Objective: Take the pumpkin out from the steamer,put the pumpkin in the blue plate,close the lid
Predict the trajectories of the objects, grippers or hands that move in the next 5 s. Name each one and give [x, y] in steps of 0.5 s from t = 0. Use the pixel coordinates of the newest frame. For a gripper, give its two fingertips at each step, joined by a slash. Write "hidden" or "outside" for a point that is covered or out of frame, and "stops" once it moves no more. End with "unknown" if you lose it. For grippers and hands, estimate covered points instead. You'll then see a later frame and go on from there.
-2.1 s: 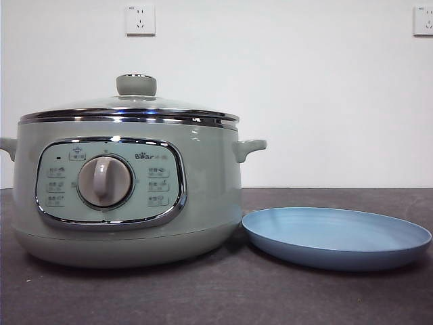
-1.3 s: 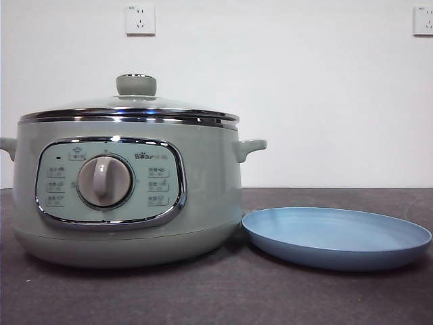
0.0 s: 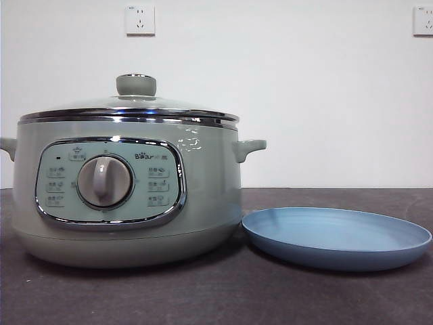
glass steamer lid with knob: [130, 104] [130, 104] [130, 104] [130, 104] [130, 104] [130, 104] [130, 104] [130, 104] [126, 90] [113, 47] hidden
left gripper: outside outside outside outside outside [114, 87]/[163, 70] [116, 96]/[163, 83] [121, 94]/[154, 88] [116, 76]/[147, 72] [97, 24]/[131, 20] outside

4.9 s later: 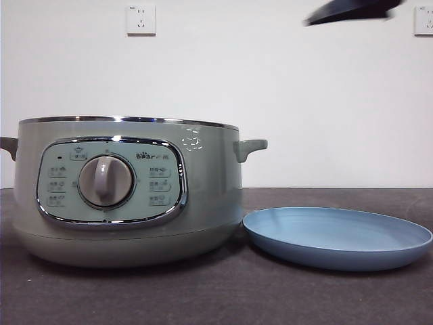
glass steamer lid with knob: hidden hidden [22, 1] [27, 0] hidden hidden hidden hidden [99, 43] [116, 77] [125, 103]
orange toy pumpkin: hidden hidden hidden [150, 104] [262, 43] [323, 112] [330, 190] [331, 211] [332, 219] stops
left gripper: outside outside outside outside outside outside outside outside [73, 15]/[117, 15] [101, 55]/[140, 54] [118, 90]/[151, 88]
right gripper: [271, 0]/[306, 24] [143, 51]/[202, 76] [99, 146]/[156, 152] [114, 112]/[172, 106] [230, 35]/[289, 35] [288, 108]/[351, 101] [296, 184]/[356, 177] [295, 193]/[361, 194] [305, 110]/[373, 125] [330, 37]/[399, 58] [344, 24]/[415, 45]

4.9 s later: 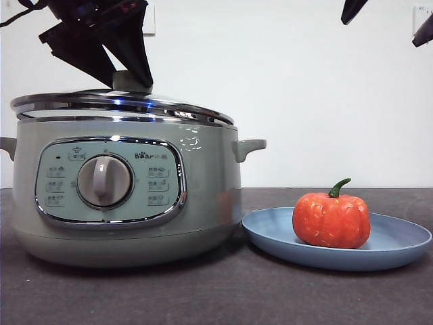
left gripper: [117, 89]/[150, 87] [123, 95]/[154, 92] [109, 83]/[149, 71] [75, 36]/[109, 26] [32, 33]/[61, 20] [0, 67]/[27, 47] outside outside outside outside outside
right gripper: [344, 24]/[415, 45] [344, 24]/[415, 45] [345, 24]/[415, 45] [362, 9]/[418, 30] [396, 25]/[425, 48] outside outside outside outside outside outside

